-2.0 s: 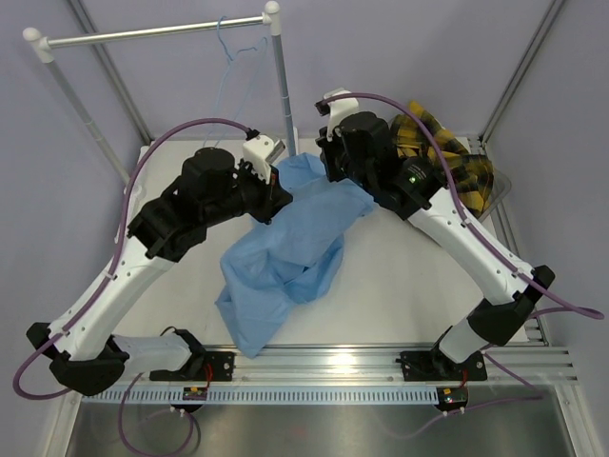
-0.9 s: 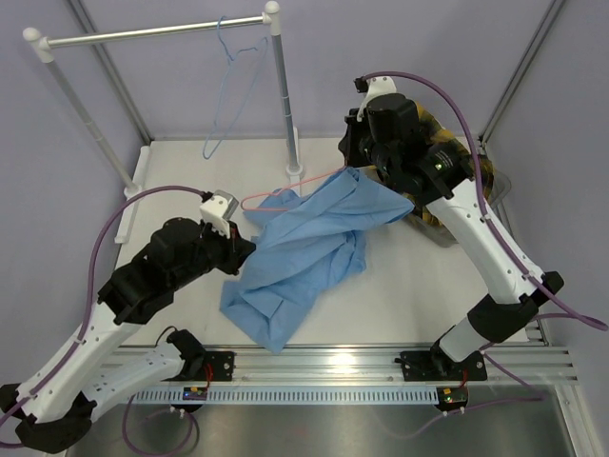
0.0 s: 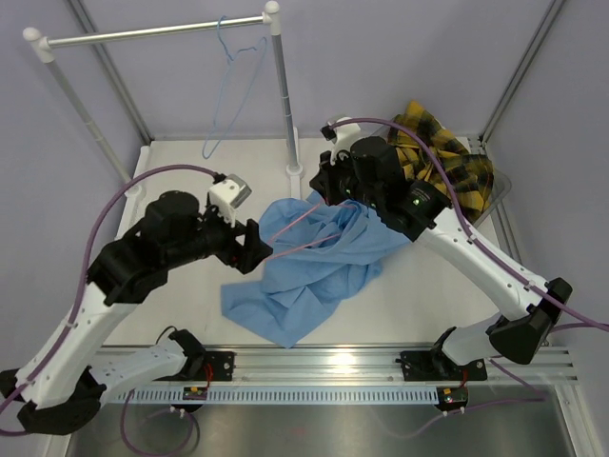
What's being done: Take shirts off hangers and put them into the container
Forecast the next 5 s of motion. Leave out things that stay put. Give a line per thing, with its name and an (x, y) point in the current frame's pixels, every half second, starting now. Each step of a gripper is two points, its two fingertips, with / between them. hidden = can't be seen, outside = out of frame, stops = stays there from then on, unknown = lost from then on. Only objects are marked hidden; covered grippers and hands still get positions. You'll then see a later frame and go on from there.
light blue shirt: (311, 263) (311, 263) (309, 262) (304, 262) (297, 262) stops
pink wire hanger: (306, 231) (305, 232) (286, 233) (266, 231) (245, 226) (222, 216) (187, 194) (160, 147) (164, 89) (190, 94) (195, 97)
robot's left gripper: (248, 231)/(272, 249) (272, 249)/(272, 250) (254, 254)/(254, 255) (230, 268)/(230, 268) (216, 264)/(217, 265) (203, 264)/(204, 264) (182, 254)/(183, 254) (168, 182)/(169, 182) (166, 126)/(167, 126) (181, 136)/(182, 136) (158, 149)/(197, 145)
robot's right gripper: (314, 182)/(314, 182) (309, 180)/(309, 180) (292, 191)/(319, 173) (298, 195)/(324, 172) (294, 208)/(322, 192) (289, 231)/(313, 226) (304, 231)/(329, 225) (324, 233)/(352, 222) (338, 241)/(367, 226) (338, 243)/(367, 229) (319, 251)/(347, 235)

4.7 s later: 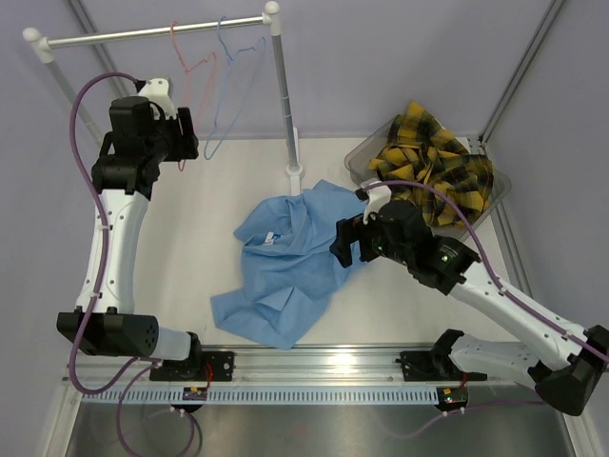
light blue shirt: (293, 262) (293, 262) (293, 262) (300, 250) (307, 238) (312, 232) (312, 232) (315, 232) (322, 231) (311, 205) (377, 108)
robot's left gripper: (172, 141)/(196, 141) (139, 160)/(181, 153) (129, 173)/(172, 162) (130, 173)/(172, 162) (132, 174)/(174, 163) (140, 179)/(181, 168) (145, 178)/(185, 168) stops
robot's right gripper: (332, 247)/(361, 233) (290, 263)/(313, 239) (274, 319)/(284, 290) (279, 284)/(279, 284) (329, 198)/(329, 198) (347, 209)/(351, 209) (287, 220)/(313, 200) (305, 236)/(331, 220) (323, 237)/(326, 235) (312, 194)/(312, 194) (449, 13)/(449, 13)

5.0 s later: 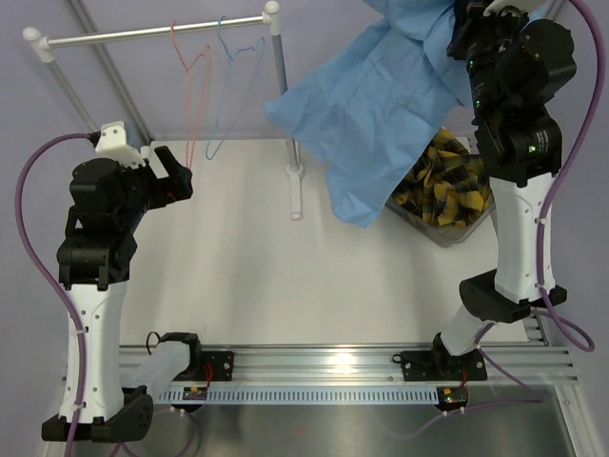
light blue shirt: (383, 99) (442, 105) (439, 126) (434, 120) (437, 148) (426, 173) (424, 179) stops
robot's left gripper: (149, 179)/(189, 171) (152, 179)/(191, 171) (154, 181)/(193, 172) (158, 186)/(196, 177) (159, 189)/(197, 180) (163, 189)/(200, 180) (164, 189)/(201, 180) (165, 189)/(202, 181) (134, 185)/(177, 178) (127, 201)/(171, 193) (132, 206)/(175, 198)
robot's right gripper: outside outside (460, 59)/(460, 59) (443, 51)/(443, 51) (465, 108)/(465, 108) (450, 161)/(450, 161) (432, 180)/(432, 180) (432, 126)/(462, 139) (505, 103)/(554, 115) (400, 208)/(434, 208) (389, 213)/(419, 212)

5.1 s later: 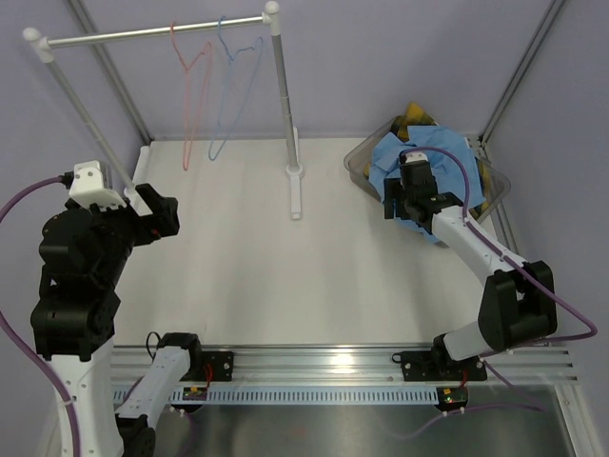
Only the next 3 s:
robot's left gripper: (131, 206)/(174, 198) (131, 206)/(174, 199) (130, 207)/(174, 199) (130, 212)/(174, 204) (125, 210)/(169, 202) (118, 209)/(163, 199) (124, 205)/(169, 196)
robot's right gripper: (392, 210)/(418, 209) (415, 194)/(415, 194) (434, 174)/(434, 174) (429, 197)/(429, 197) (445, 122)/(479, 133) (525, 131)/(578, 146) (524, 162)/(580, 173)

